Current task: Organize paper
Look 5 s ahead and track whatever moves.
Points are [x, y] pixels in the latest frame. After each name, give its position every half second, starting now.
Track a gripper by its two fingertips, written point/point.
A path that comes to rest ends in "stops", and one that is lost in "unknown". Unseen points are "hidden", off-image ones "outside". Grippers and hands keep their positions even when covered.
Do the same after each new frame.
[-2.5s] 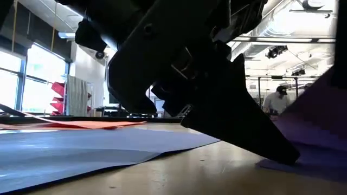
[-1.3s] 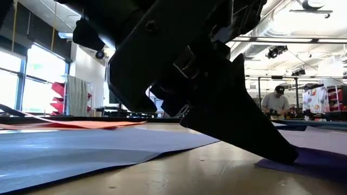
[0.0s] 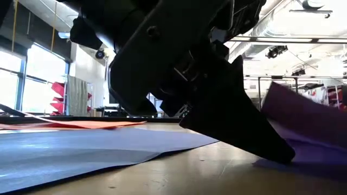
purple paper sheet: [306, 116] [308, 129] [305, 141] [303, 143] [301, 143] [301, 142] [301, 142] [300, 142] [296, 140] [293, 140] [291, 139]
purple paper sheet: [307, 159] [302, 160] [307, 173] [305, 170] [299, 163] [298, 161] [298, 161] [300, 160] [306, 159] [312, 159] [313, 157]
left gripper: [290, 161]/[293, 155] [278, 163]/[283, 157] [303, 180]/[310, 170] [301, 165]/[308, 157] [292, 143]/[296, 138] [268, 101]/[272, 98] [255, 91]/[258, 88] [258, 122]/[261, 119] [253, 132]/[256, 129] [251, 131]/[254, 128] [264, 123]/[267, 120]

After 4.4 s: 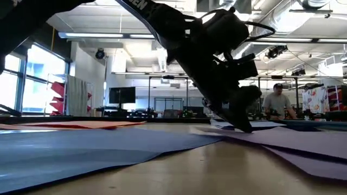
purple paper sheet: [293, 140] [292, 140] [290, 139] [290, 139] [290, 140] [287, 139] [282, 138] [284, 138] [291, 135] [295, 123] [292, 112]
purple paper sheet: [312, 159] [313, 158] [314, 156] [314, 155] [314, 155] [314, 154] [314, 152] [314, 150] [313, 149] [311, 149] [309, 148]
left gripper: [249, 132]/[252, 129] [261, 124]/[264, 121] [274, 116]/[277, 113] [272, 135]/[276, 132] [272, 140]/[276, 137] [272, 141]/[276, 138] [270, 132]/[274, 129] [283, 111]/[286, 107] [346, 106]/[346, 94] [346, 126]/[346, 100] [346, 121]/[339, 99]

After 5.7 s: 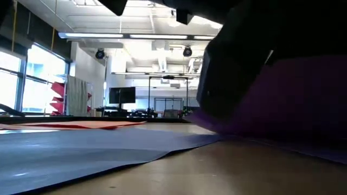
purple paper sheet: [287, 97] [295, 104] [302, 110] [308, 114] [313, 118] [305, 134] [303, 139] [306, 139] [308, 140] stops
purple paper sheet: [306, 147] [305, 146] [304, 145] [303, 143] stops
blue paper sheet: [79, 152] [81, 151] [82, 150] [86, 150] [90, 151] stops
left gripper: [346, 114]/[331, 97] [320, 120]/[307, 107] [293, 127]/[283, 116] [286, 130]/[276, 121] [297, 126]/[290, 116] [275, 120]/[279, 105] [215, 126]/[222, 118] [212, 133]/[218, 125] [219, 132]/[222, 127] [224, 131]/[226, 128] [228, 132]/[230, 129]

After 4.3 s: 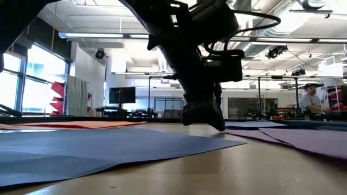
left gripper: [222, 131]/[224, 127] [227, 132]/[229, 129] [228, 132]/[231, 129] [230, 132]/[232, 129] [232, 132]/[234, 129] [233, 132]/[235, 129] [233, 132]/[235, 129] [233, 132]/[236, 129] [228, 113]/[231, 110] [180, 42]/[183, 39] [39, 64]/[43, 61]

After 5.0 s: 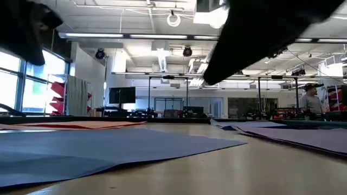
blue paper sheet: [91, 151] [91, 151] [91, 151] [91, 151] [88, 151] [81, 151] [81, 128] [84, 99] [93, 76] [125, 77] [145, 77]
right gripper: [210, 84]/[205, 77] [148, 109]/[145, 107] [72, 81]/[67, 76] [27, 61]/[25, 50] [0, 49]/[0, 35] outside outside outside [68, 24]/[64, 18] [108, 32]/[106, 25] [134, 38]/[131, 31]

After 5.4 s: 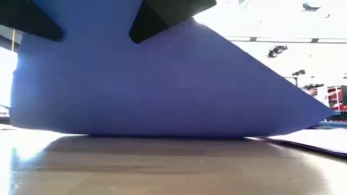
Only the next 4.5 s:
purple paper sheet: [306, 138] [310, 138] [313, 138] stops
purple paper sheet: [306, 141] [310, 143] [313, 145] stops
blue paper sheet: [146, 77] [175, 70] [205, 62] [237, 82] [254, 103] [228, 102] [244, 118] [249, 114] [261, 116] [270, 117]
left gripper: [61, 37]/[62, 33] [110, 40]/[112, 35] [159, 43]/[162, 37] [180, 68]/[183, 64] [178, 53]/[181, 50] [165, 30]/[168, 27] [160, 42]/[162, 39] [162, 45]/[164, 42] [165, 54]/[167, 51] [168, 60]/[171, 57]
right gripper: [135, 41]/[133, 35] [169, 43]/[167, 38] [202, 46]/[200, 42] [241, 73]/[239, 69] [248, 97]/[247, 94] [222, 93]/[220, 89] [267, 94]/[267, 89] [267, 97]/[265, 93] [280, 105]/[278, 101] [289, 108]/[286, 105]

